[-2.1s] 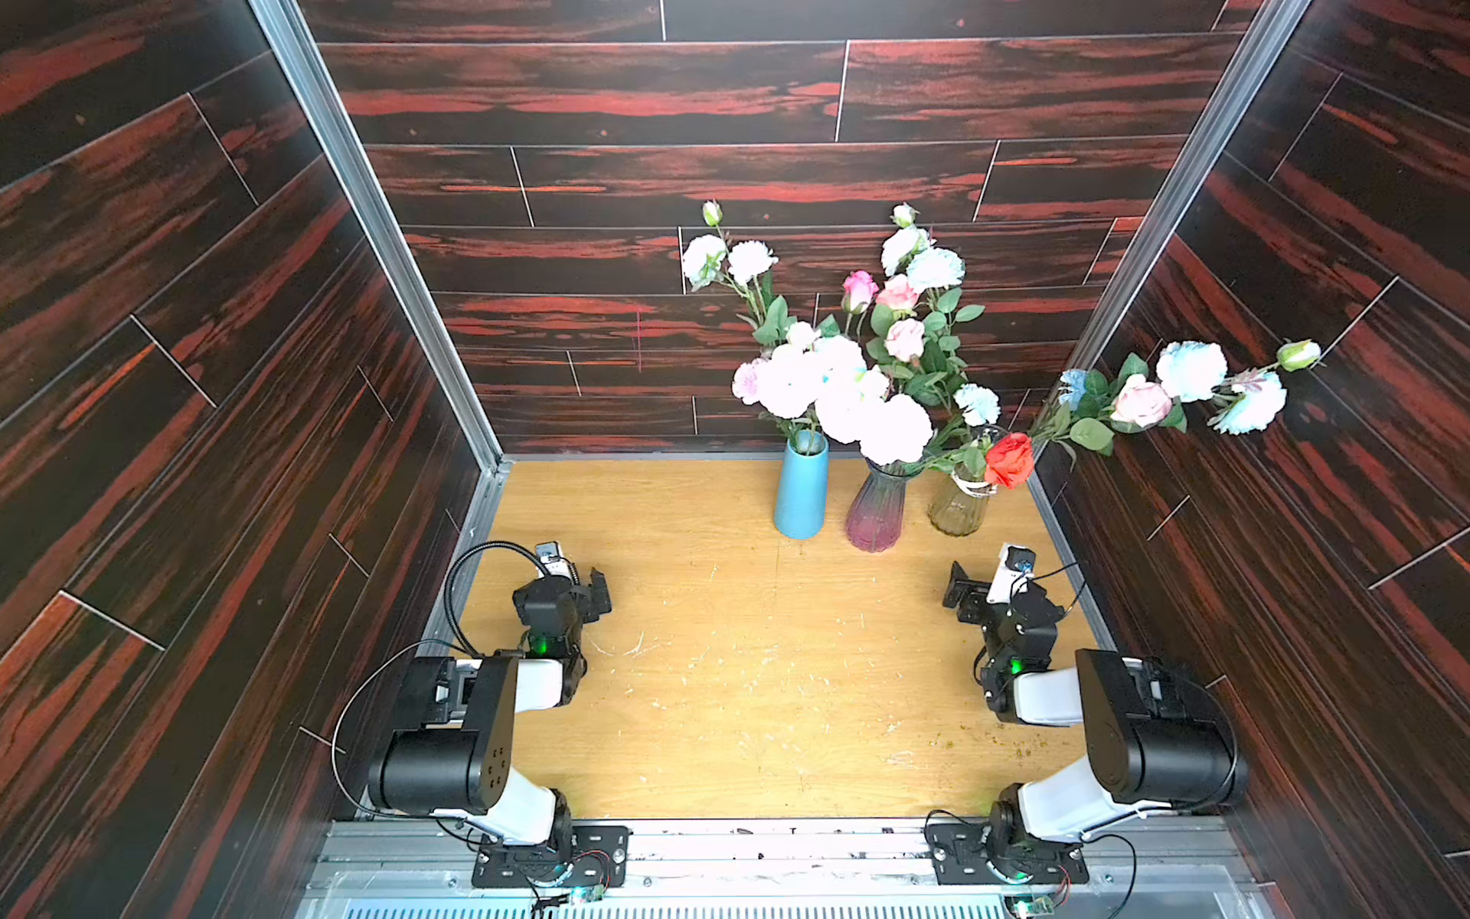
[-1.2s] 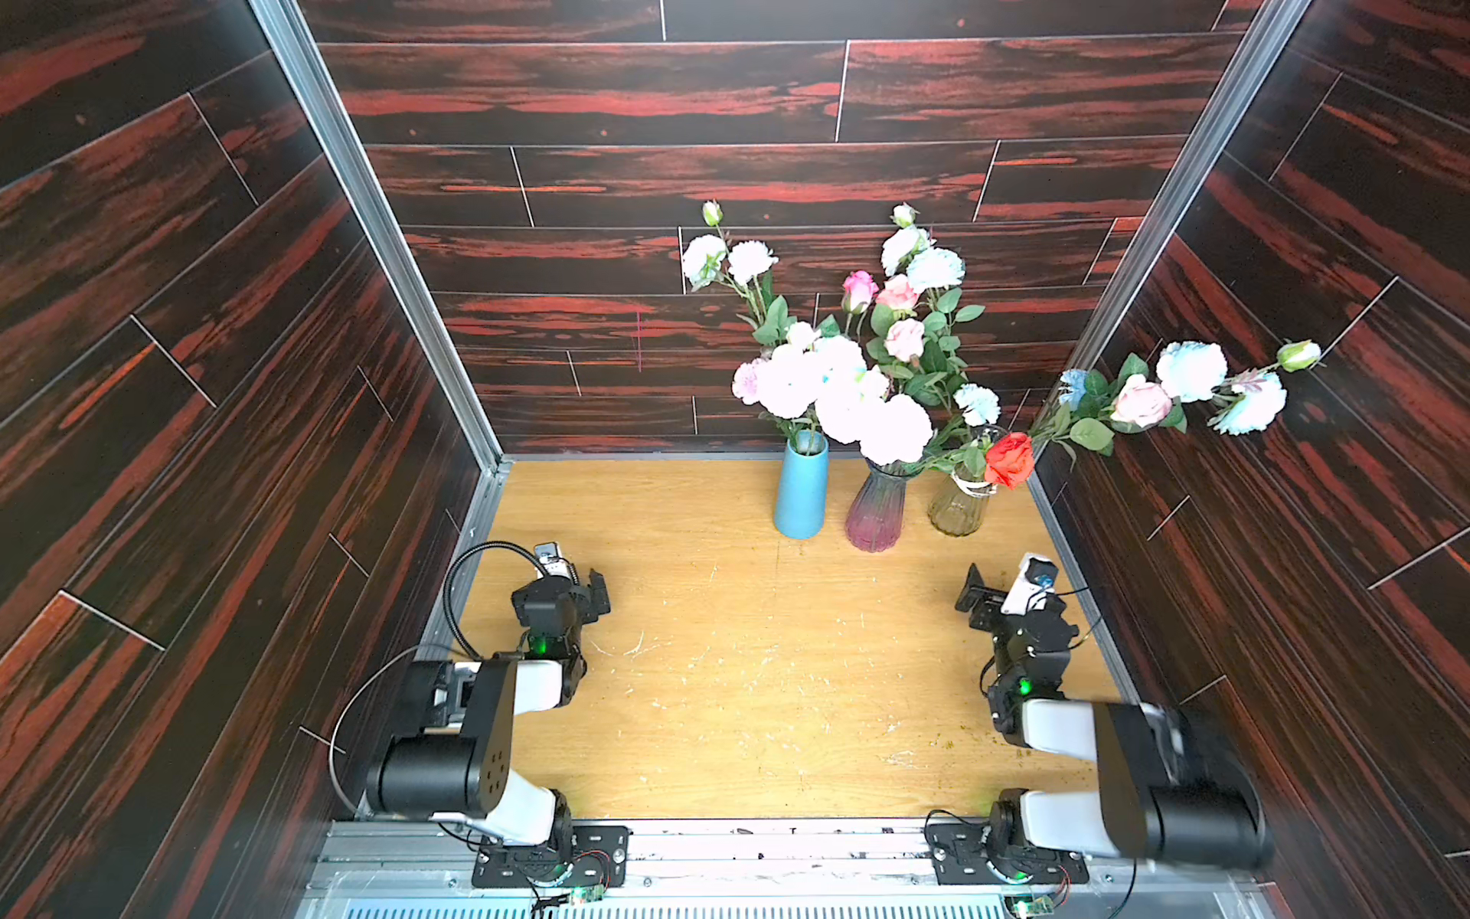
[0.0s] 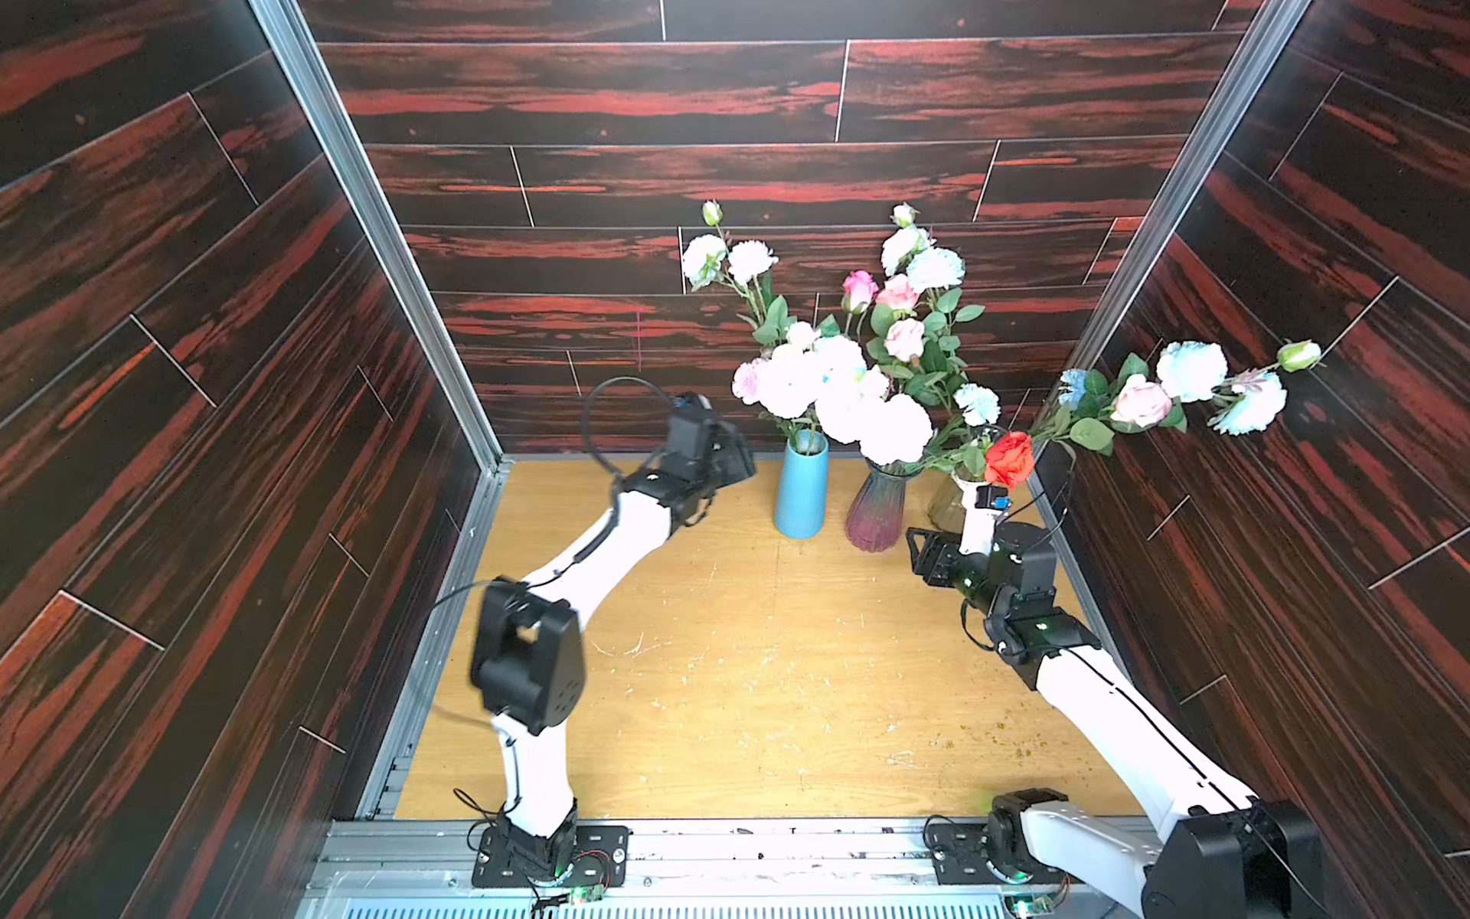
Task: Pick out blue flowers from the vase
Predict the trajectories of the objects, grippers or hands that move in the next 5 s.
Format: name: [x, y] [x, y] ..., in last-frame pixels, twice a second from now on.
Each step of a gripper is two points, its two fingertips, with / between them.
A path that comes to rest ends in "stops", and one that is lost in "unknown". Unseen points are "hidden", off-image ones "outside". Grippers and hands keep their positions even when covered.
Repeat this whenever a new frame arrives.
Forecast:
pale blue flower spray: [843, 414] [825, 400] [823, 362] [837, 315] [857, 312] [864, 314] [877, 333] stops
white peony spray: [795, 386] [782, 379] [780, 369] [789, 352] [793, 335] stops
robot's left gripper: [718, 460]/[750, 448] [729, 485]/[761, 476] [622, 563]/[653, 549] stops
robot's right gripper: [908, 532]/[940, 536] [826, 526]/[854, 517] [765, 520]/[787, 506] [779, 436]/[801, 426] [790, 464]/[813, 452] [792, 484]/[818, 471] [796, 447]/[823, 434] [798, 445]/[827, 430] [803, 457]/[829, 443] stops

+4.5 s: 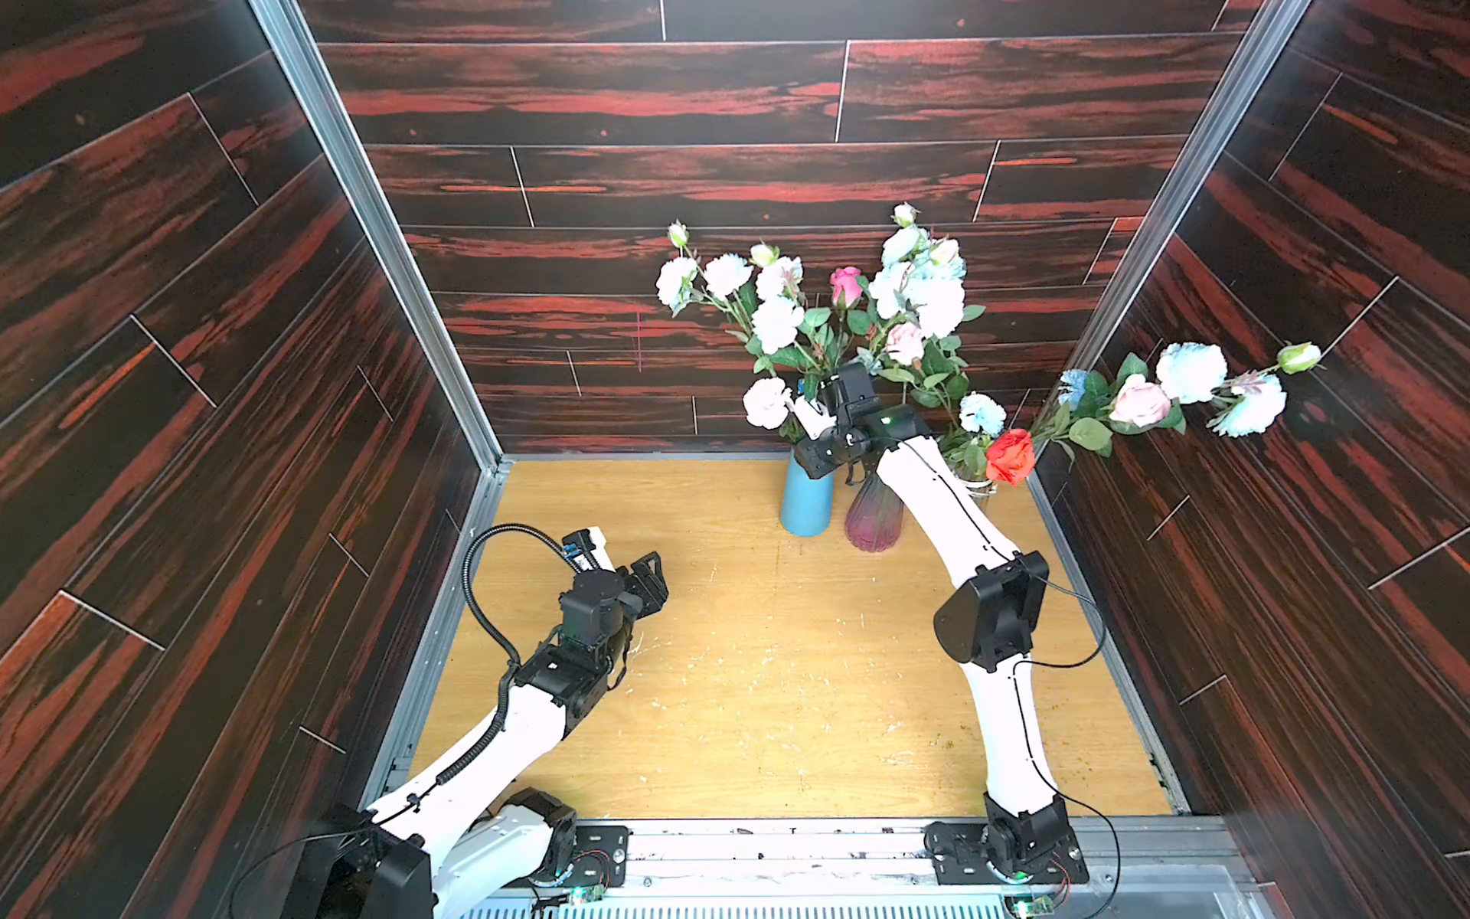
blue vase: [808, 482] [812, 482] [814, 483] [808, 485] [789, 523] [767, 572] [763, 597] stops
pale blue flower spray: [880, 338] [882, 338] [883, 339] [875, 347] [873, 355] [855, 379] [841, 397] [843, 400] [844, 399] [858, 395] [918, 394]
bluish white flower spray: [724, 315] [739, 307] [741, 310] [689, 356] [676, 381] [613, 443] [597, 489] [604, 485] [616, 479] [620, 455] [620, 455]
pink rose: [834, 342] [840, 345] [841, 349] [818, 361] [816, 378] [790, 411] [769, 439] stops
short pale pink flower: [772, 407] [774, 409] [772, 417] [749, 448] [745, 454] [717, 503] [708, 547] stops
small light blue flower: [976, 418] [976, 418] [975, 418] [972, 416] [972, 414] [960, 414] [960, 409] [960, 409] [960, 409] [958, 409] [944, 410]
white peony spray: [781, 329] [783, 329] [779, 335] [746, 365] [750, 377] [717, 437] [698, 487] [701, 487] [706, 485] [737, 463] [808, 422]
robot's left gripper: [627, 569]/[657, 556] [627, 569]/[657, 556] [629, 569]/[658, 556] [629, 569]/[658, 556] [629, 569]/[658, 556] [628, 567]/[657, 555] [629, 564]/[658, 553] [637, 564]/[666, 554] [642, 563]/[673, 553] [649, 556]/[683, 548] [652, 556]/[686, 548]
robot's right gripper: [799, 458]/[821, 444] [801, 456]/[818, 446] [802, 459]/[806, 456] [788, 477]/[790, 475] [780, 494]/[783, 493] [752, 542]/[755, 540] [747, 575]/[750, 572] [748, 575]/[750, 572] [742, 571]/[755, 558] [738, 567]/[758, 545] [755, 542]/[780, 515]

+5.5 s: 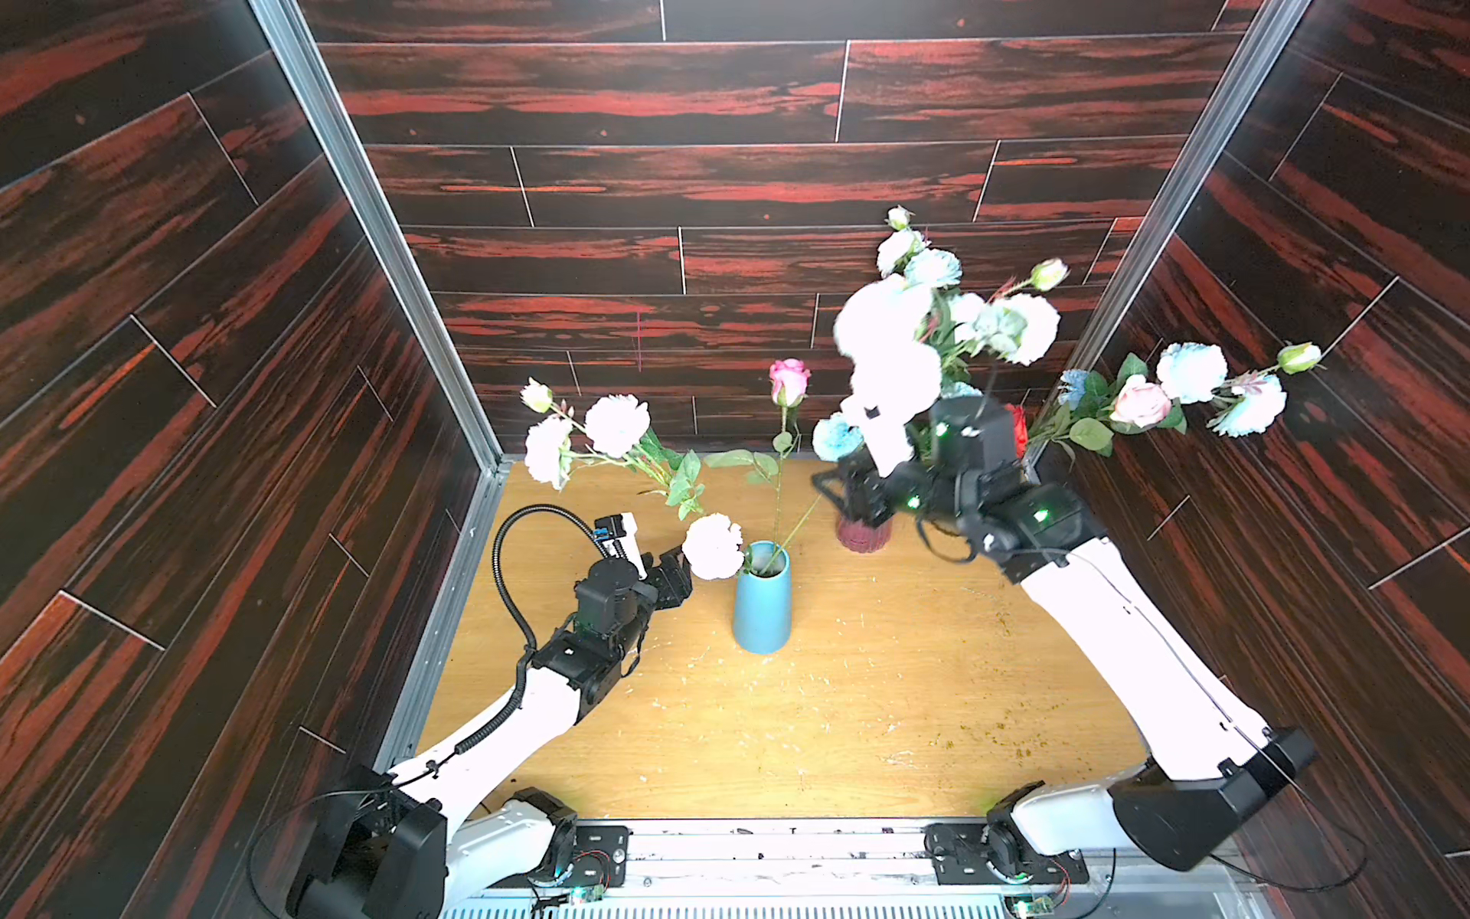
pale blue flower spray: [946, 388] [967, 391] [951, 409] [945, 414] [942, 414] [942, 419] [942, 420] [942, 420] [942, 420] [943, 408] [927, 362]
short pale pink flower: [719, 549] [728, 556] [743, 558] stops
small light blue flower: [841, 439] [873, 404] [840, 430] [835, 437] stops
white peony spray: [891, 368] [967, 326] [923, 328] [942, 346] [980, 379] [994, 394] [995, 395] [995, 395] [995, 395] [984, 393] [983, 401]
robot's right gripper: [814, 479]/[840, 463] [850, 433]/[864, 428] [806, 470]/[813, 462] [825, 464]/[833, 450] [809, 468]/[815, 456] [778, 547]/[791, 538] [824, 538]/[844, 538] [842, 514]/[855, 519] [843, 502]/[852, 509] [828, 478]/[832, 482] [808, 470]/[810, 470]

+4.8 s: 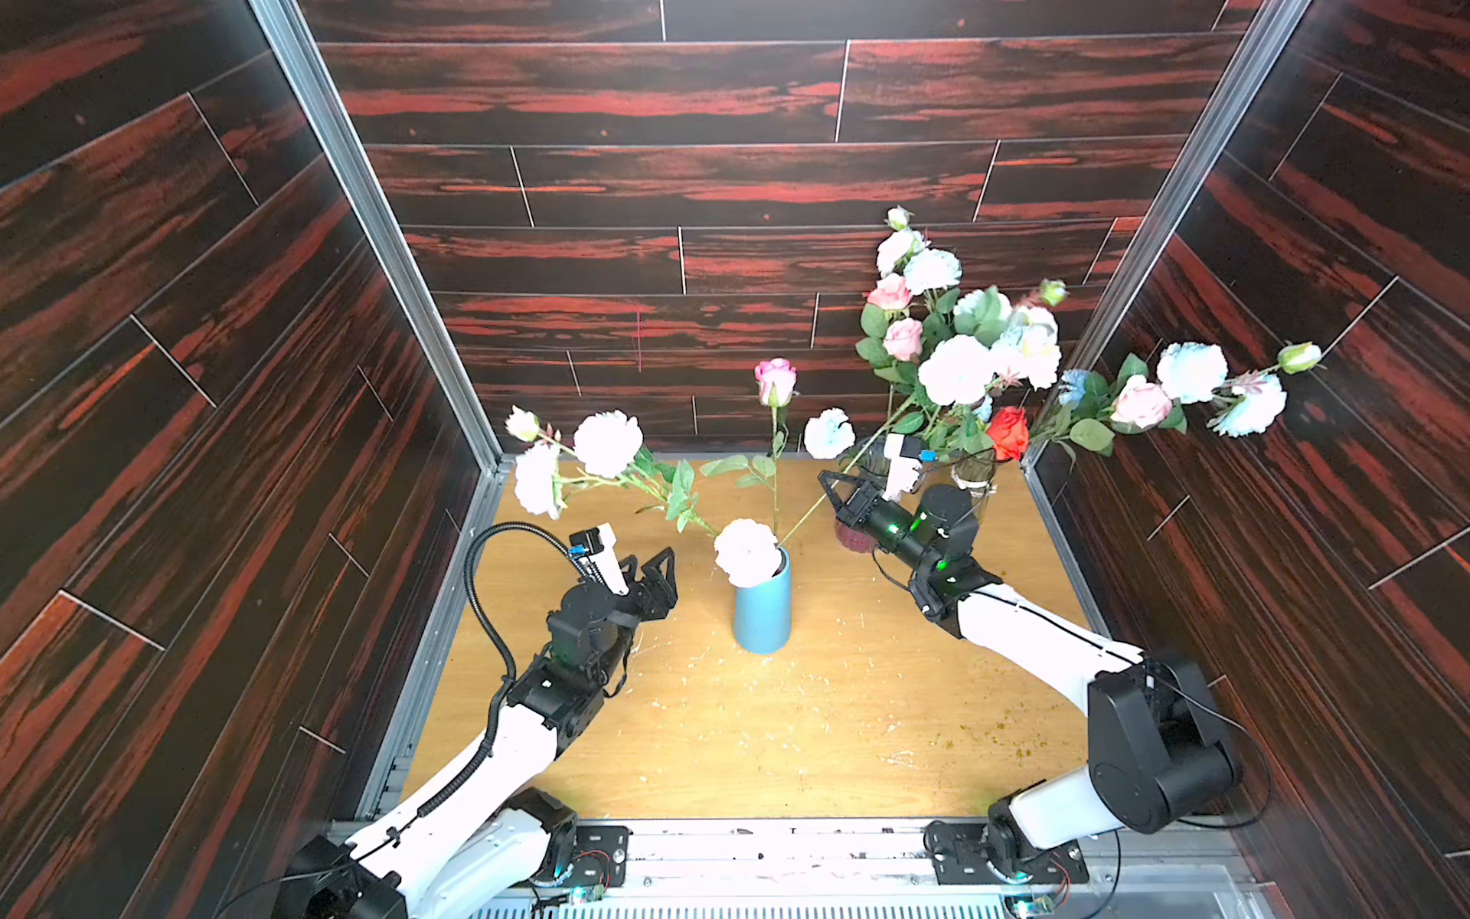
pale blue flower spray: [944, 391] [901, 319] [888, 252] [921, 191] [873, 165] [744, 257] [570, 322] [543, 356] [533, 377] [501, 390] [493, 424]
bluish white flower spray: [613, 473] [618, 486] [619, 495] [616, 496] [625, 501] [616, 494] [616, 489] [618, 489] [620, 486] [629, 468] [635, 449]
short pale pink flower: [749, 554] [756, 561] [773, 563] [805, 557] [811, 556] [811, 556] hidden hidden hidden hidden [811, 556]
white peony spray: [967, 391] [1007, 416] [1026, 430] [1013, 426] stops
robot's left gripper: [637, 558]/[671, 552] [637, 558]/[671, 552] [637, 558]/[671, 552] [617, 563]/[654, 558] [618, 560]/[653, 565] [604, 564]/[642, 582] [593, 550]/[622, 567] [643, 530]/[653, 538] [635, 538]/[637, 538] [515, 538]/[519, 537] [493, 524]/[496, 523]
robot's right gripper: [821, 474]/[822, 475] [789, 458]/[790, 458] [781, 433]/[783, 432] [806, 385]/[808, 384] [783, 445]/[784, 443] [726, 527]/[727, 525] [655, 604]/[656, 601] [643, 614]/[643, 612] [644, 620]/[648, 595] [717, 569]/[737, 526] [806, 538]/[851, 484]

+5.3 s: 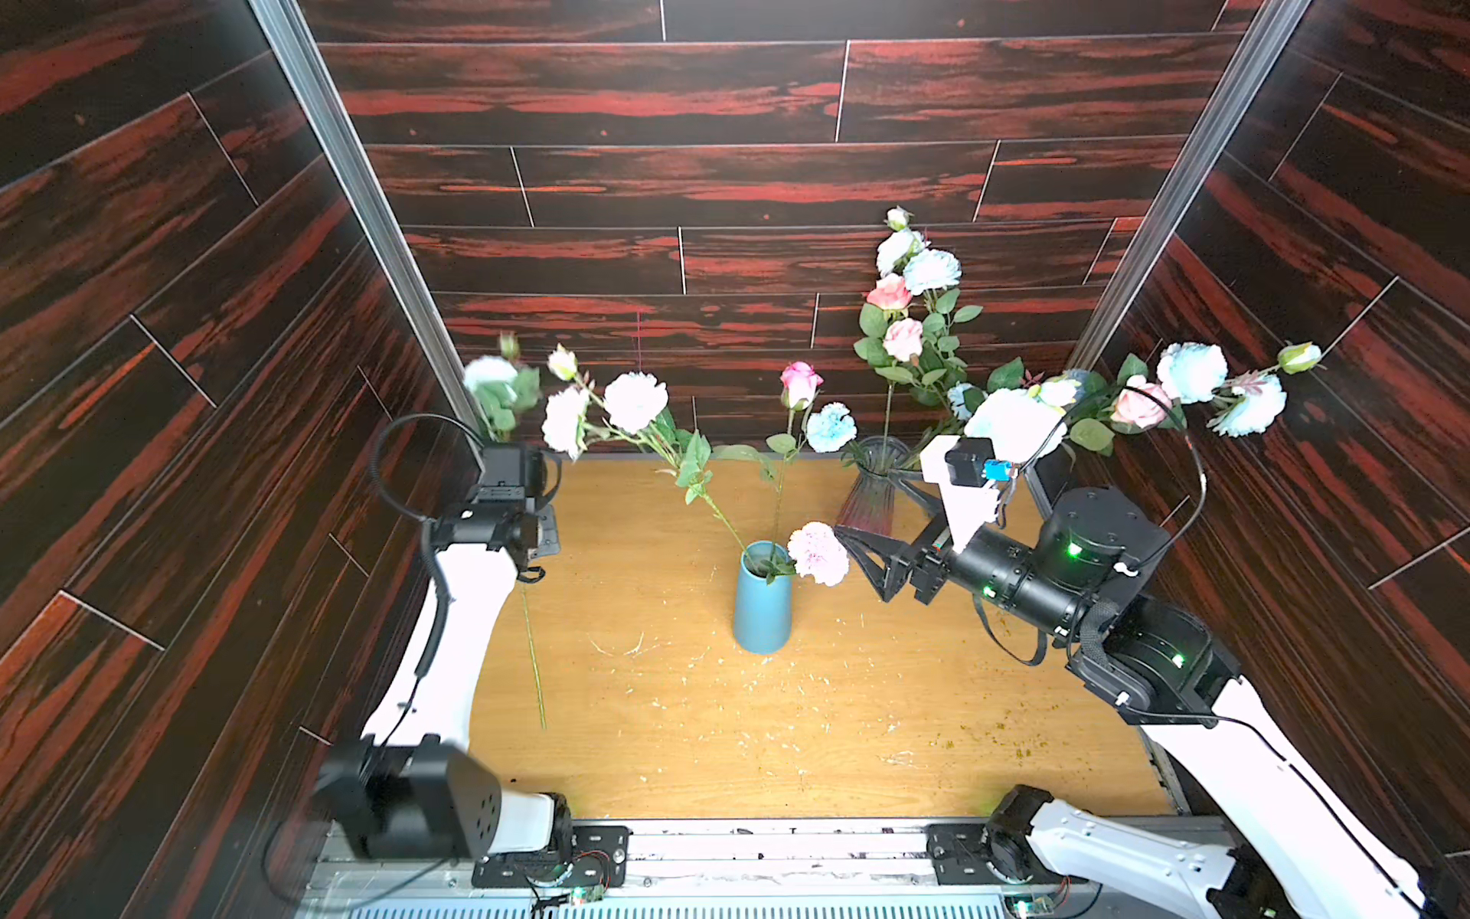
pale blue flower spray: [510, 464] [526, 519] [541, 551] stops
bluish white flower spray: [636, 437] [636, 434] [632, 438] [631, 440] [633, 436] [632, 439] [632, 439] [632, 439] [649, 422] [669, 397] [691, 354]
robot's left gripper: [514, 537]/[517, 537] [532, 550]/[535, 550] [542, 589]/[544, 589] [533, 604]/[556, 606] [518, 539]/[555, 526] [601, 554]/[634, 545] [604, 571]/[637, 565] [608, 567]/[641, 563] [609, 567]/[642, 563] stops
robot's right gripper: [837, 528]/[887, 476] [852, 529]/[904, 478] [859, 534]/[911, 482] [861, 535]/[914, 483] [858, 539]/[904, 487] [739, 562]/[768, 516] [700, 535]/[738, 503] [702, 513]/[734, 490] [713, 503]/[720, 498] [722, 492]/[726, 489] [735, 469]/[739, 466]

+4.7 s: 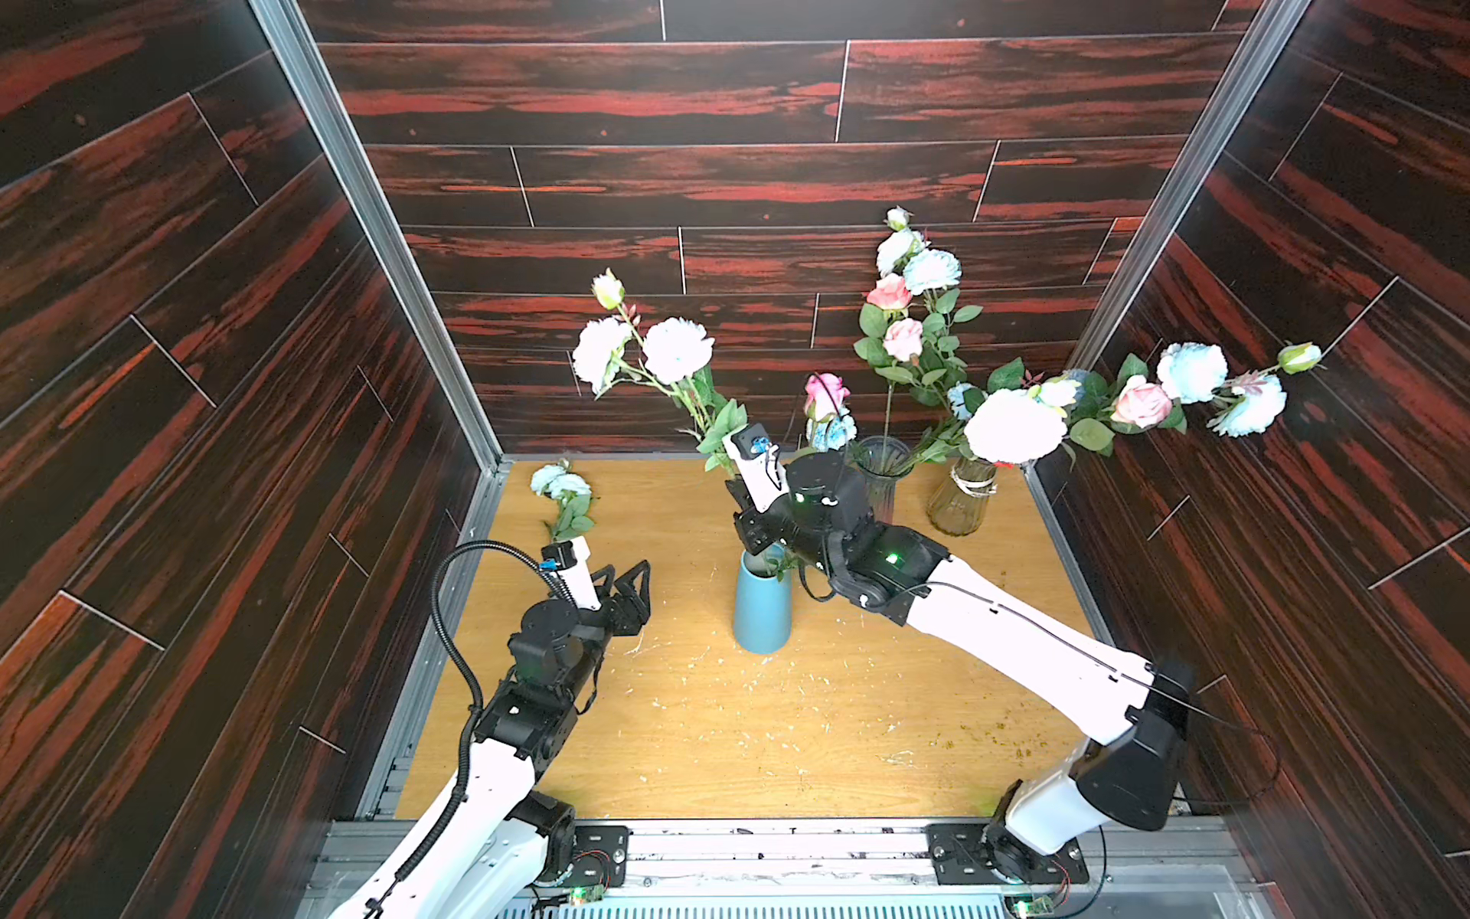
bluish white flower spray: [678, 386] [701, 333] [740, 243] [747, 247] [733, 298] [716, 326] [705, 331] [697, 331] [686, 348] [650, 380] [639, 428]
robot's left gripper: [614, 568]/[647, 565] [629, 570]/[661, 568] [637, 570]/[669, 569] [644, 562]/[678, 561] [694, 469]/[725, 493] [727, 485]/[742, 506] [744, 500]/[749, 514] [747, 509]/[750, 518] [740, 515]/[741, 516] [656, 507]/[658, 507] [620, 536]/[622, 536]
robot's right gripper: [728, 483]/[733, 480] [743, 449]/[747, 445] [762, 407]/[767, 403] [764, 416]/[768, 412] [775, 445]/[777, 442] [742, 477]/[742, 474] [731, 480]/[731, 478] [725, 484]/[725, 482] [722, 487]/[722, 473] [776, 492]/[791, 452] [862, 495]/[899, 441]

